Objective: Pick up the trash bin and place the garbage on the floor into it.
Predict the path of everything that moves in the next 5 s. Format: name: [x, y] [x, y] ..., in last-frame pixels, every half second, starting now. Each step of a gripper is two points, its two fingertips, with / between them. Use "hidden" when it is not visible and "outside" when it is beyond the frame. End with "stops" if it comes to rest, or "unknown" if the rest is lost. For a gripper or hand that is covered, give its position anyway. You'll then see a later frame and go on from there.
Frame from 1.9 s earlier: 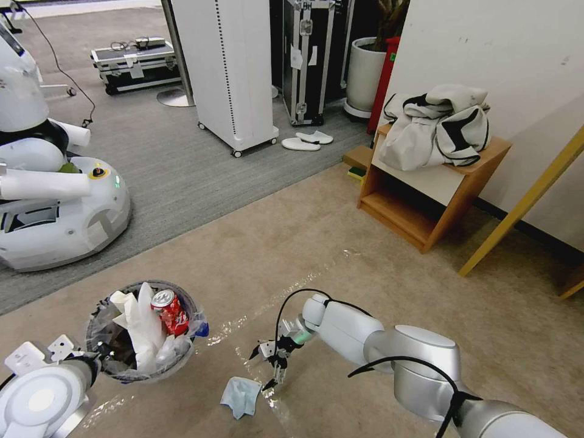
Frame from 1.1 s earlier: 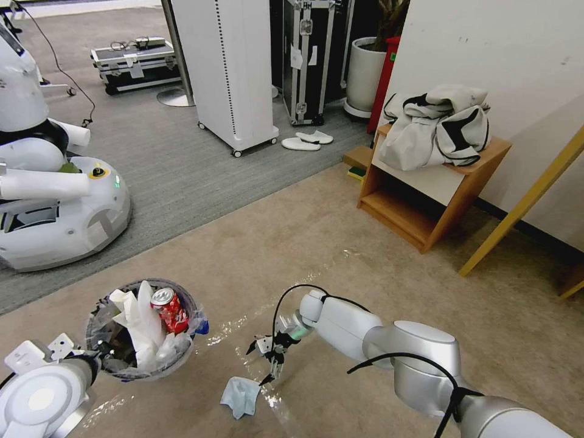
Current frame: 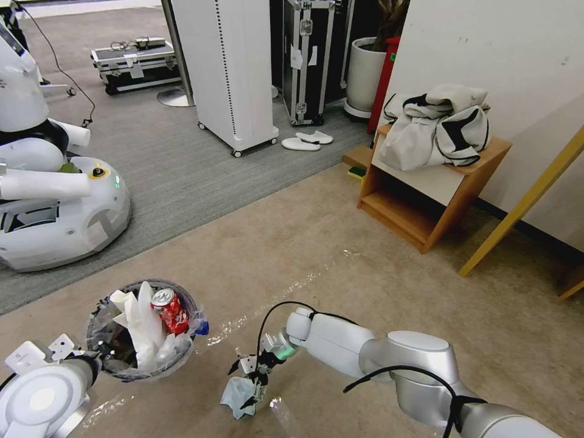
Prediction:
red trash bin with liner: [144, 330] [145, 330] [147, 331] [148, 331] [149, 331] [149, 331] [150, 331] [152, 332] [154, 331] [157, 332] [163, 332]
robot's left gripper: [108, 351]/[108, 350] [109, 351]/[109, 351] [111, 351]/[111, 351] [113, 351]/[113, 351] [112, 351]/[112, 350] [113, 350]/[114, 350] [113, 349]/[114, 349] [116, 351]/[116, 351] [118, 351]/[118, 351] [121, 351]/[121, 351] [128, 351]/[128, 351]

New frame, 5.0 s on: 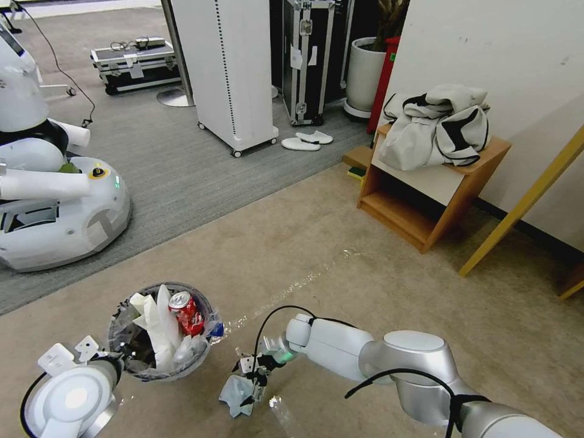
red trash bin with liner: [163, 332] [170, 330] [172, 330] [175, 331] [178, 331] [180, 331] [181, 329] [177, 328] [179, 328] [182, 328] [185, 328]
robot's left gripper: [128, 351]/[128, 351] [135, 348]/[135, 348] [139, 349]/[139, 349] [141, 349]/[141, 349] [144, 350]/[144, 349] [145, 349]/[146, 349] [146, 347]/[146, 347] [142, 345]/[142, 345] [144, 345]/[144, 345] [149, 345]/[149, 345] [150, 344]/[151, 344]
robot's right gripper: [235, 369]/[242, 403] [235, 368]/[242, 402] [234, 369]/[242, 403] [236, 366]/[243, 400] [234, 367]/[240, 398] [233, 378]/[235, 391] [227, 382]/[227, 382] [226, 382]/[226, 382] [230, 377]/[232, 395] [234, 369]/[238, 403] [235, 370]/[238, 404]

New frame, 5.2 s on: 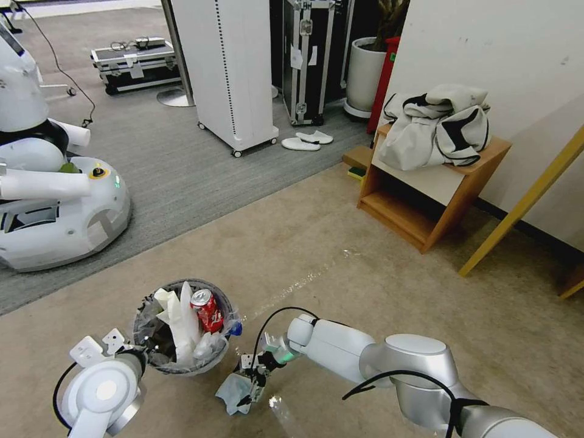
red trash bin with liner: [185, 328] [187, 329] [189, 329] [191, 328] [190, 326] [174, 323] [164, 321] [154, 321] [150, 319] stops
light blue face mask: [237, 393] [237, 393] [235, 395] [232, 397] [229, 393] [222, 367] [223, 359] [230, 353] [242, 356] [265, 335] [297, 273]
robot's left gripper: [151, 344]/[151, 344] [153, 345]/[153, 345] [156, 345]/[156, 345] [157, 344]/[157, 344] [156, 341]/[156, 341] [140, 339]/[140, 338] [128, 336]/[128, 336] [118, 339]/[118, 339] stops
robot's right gripper: [236, 369]/[239, 403] [238, 371]/[240, 405] [238, 374]/[239, 400] [234, 385]/[234, 393] [229, 385]/[229, 385] [222, 359]/[222, 359] [199, 336]/[199, 336] [225, 326]/[225, 326] [237, 354]/[237, 354] [260, 330]/[260, 331] [311, 264]/[311, 264]

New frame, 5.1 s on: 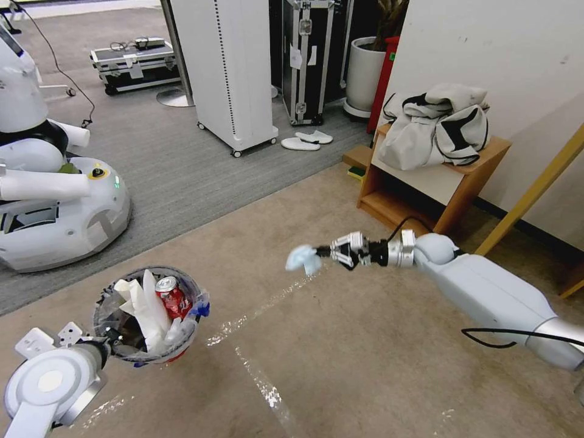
red trash bin with liner: [149, 317] [152, 317] [156, 318] [157, 317] [156, 316] [156, 315] [158, 316] [161, 320] [164, 323] stops
light blue face mask: [304, 260] [234, 261] [165, 262] [134, 279] [142, 298] [149, 307] [146, 311] [150, 311] [153, 311] [154, 316] [154, 317]
robot's left gripper: [116, 338]/[117, 338] [119, 338]/[119, 338] [124, 338]/[124, 338] [126, 338]/[126, 338] [125, 336]/[125, 336] [124, 335]/[124, 335] [127, 335]/[127, 335] [127, 341]/[127, 341] [129, 345]/[129, 345] [133, 343]/[133, 342] [134, 342]/[134, 342]
robot's right gripper: [312, 259]/[312, 259] [260, 220]/[260, 221] [166, 233]/[166, 233] [141, 266]/[141, 267] [153, 285]/[153, 285] [159, 295]/[159, 295] [155, 284]/[155, 307] [157, 264]/[157, 308] [160, 258]/[160, 301] [159, 265]/[160, 307] [155, 278]/[159, 320]

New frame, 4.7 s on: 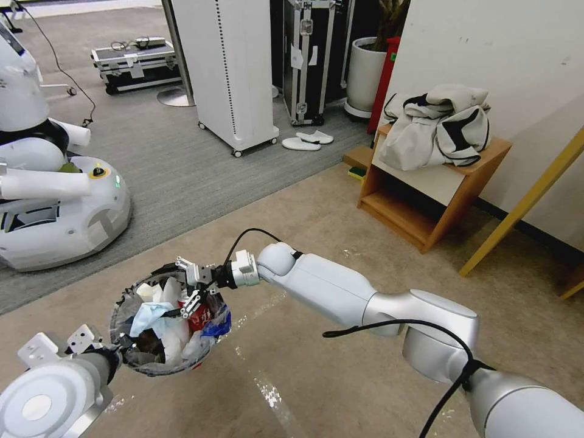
light blue face mask: [153, 318] [154, 316] [156, 315] [160, 319] [162, 322] [165, 322] [168, 325] [171, 331] stops
robot's right gripper: [156, 272]/[159, 314] [158, 279]/[163, 321] [159, 267]/[166, 310] [160, 270]/[169, 312] [159, 278]/[168, 320] [160, 290]/[173, 332] [160, 289]/[173, 330] [158, 284]/[171, 326] [160, 282]/[173, 324] [153, 275]/[166, 319] [157, 228]/[163, 274]

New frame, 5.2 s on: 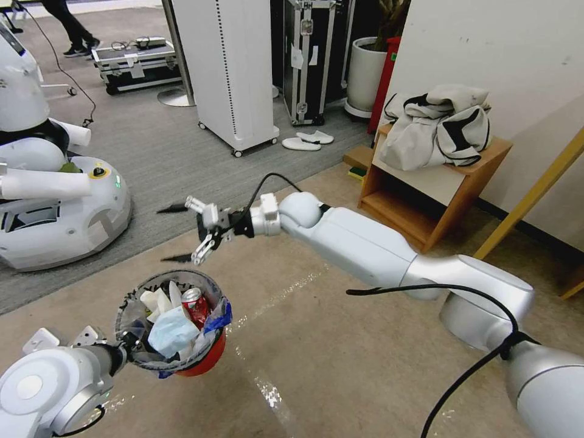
red trash bin with liner: [172, 325] [174, 326] [172, 333] [172, 339] [175, 341] [176, 345] [179, 349] stops
light blue face mask: [172, 332] [173, 333] [172, 339] [172, 343] [175, 345] [176, 348] [179, 354] stops
robot's left gripper: [140, 345]/[140, 345] [142, 346]/[142, 346] [141, 354]/[141, 354] [140, 360]/[140, 360] [145, 363]/[145, 363] [145, 364]/[145, 364] [147, 366]/[148, 365] [142, 376]/[155, 358] [130, 387]/[156, 349] [117, 380]/[146, 340] [98, 360]/[134, 321]
robot's right gripper: [163, 210]/[167, 257] [232, 188]/[224, 229] [285, 205]/[273, 241] [289, 217]/[277, 253] [293, 224]/[281, 259] [295, 227]/[283, 261] [294, 232]/[283, 266] [294, 232]/[283, 266] [295, 230]/[284, 264] [292, 230]/[280, 264] [295, 226]/[282, 259]

